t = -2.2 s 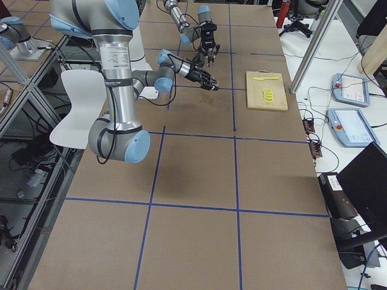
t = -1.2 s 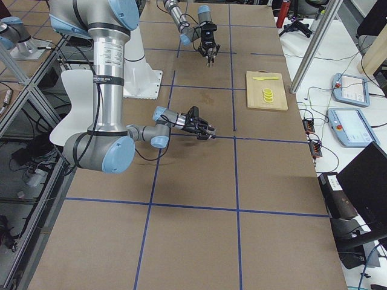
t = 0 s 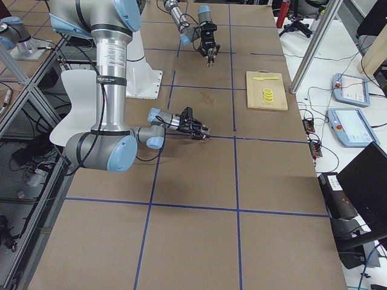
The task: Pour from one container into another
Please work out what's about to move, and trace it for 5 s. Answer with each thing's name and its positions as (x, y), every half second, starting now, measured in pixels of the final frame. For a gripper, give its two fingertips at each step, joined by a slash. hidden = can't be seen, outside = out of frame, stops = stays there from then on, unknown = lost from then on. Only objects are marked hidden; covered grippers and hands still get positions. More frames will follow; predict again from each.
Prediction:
steel jigger: (210, 57) (210, 57) (210, 57) (210, 57) (210, 57) (210, 57) (210, 57) (210, 57) (210, 57) (212, 55) (216, 43)
robot's left gripper: (212, 64)/(209, 65) (212, 64)/(209, 65) (212, 64)/(209, 65) (212, 65)/(209, 65) (212, 65)/(209, 65) (212, 65)/(209, 65) (212, 64)/(209, 65) (212, 64)/(209, 65) (212, 64)/(209, 65) (213, 62)/(210, 62) (218, 52)/(214, 52)
robot's right gripper: (209, 131)/(210, 137) (209, 131)/(209, 137) (208, 131)/(209, 137) (208, 129)/(209, 138) (207, 125)/(208, 136) (211, 110)/(212, 122) (222, 115)/(225, 126) (229, 137)/(235, 151) (217, 166)/(224, 184) (195, 182)/(196, 203) (193, 182)/(194, 203)

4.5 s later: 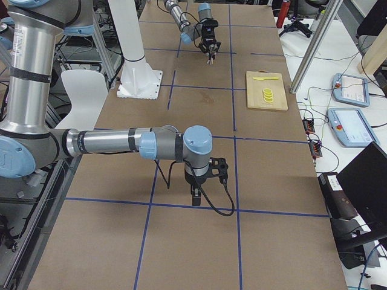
steel jigger: (212, 54) (216, 42) (221, 30) (226, 14) (227, 13) (228, 12) (224, 17) (219, 24) (214, 33) (211, 36) (207, 40)
robot's left gripper: (213, 61)/(210, 61) (218, 50)/(215, 51) (223, 36)/(220, 36) (228, 19)/(226, 19) (237, 10)/(236, 10) (231, 16)/(230, 17) (226, 20)/(226, 22) (222, 27)/(222, 29) (216, 37)/(216, 38) (213, 40)/(213, 41) (209, 43)/(209, 45)

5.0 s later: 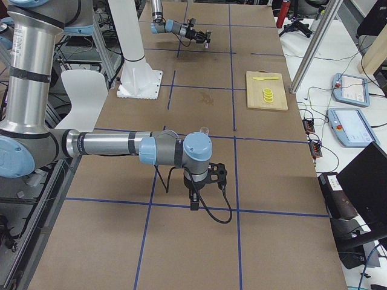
robot's left gripper: (209, 43)/(209, 45) (208, 45)/(207, 47) (207, 46)/(207, 47) (207, 46)/(207, 47) (207, 46)/(207, 48) (207, 46)/(206, 48) (207, 46)/(206, 49) (206, 43)/(205, 49) (207, 37)/(206, 42) (208, 28)/(207, 32) (208, 27)/(205, 31)

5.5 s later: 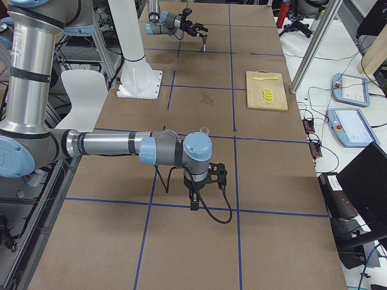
robot's left gripper: (207, 34)/(203, 39) (209, 46)/(202, 51) (229, 45)/(221, 53) (250, 26)/(242, 35) outside/(251, 6) outside outside outside outside outside outside/(215, 1)

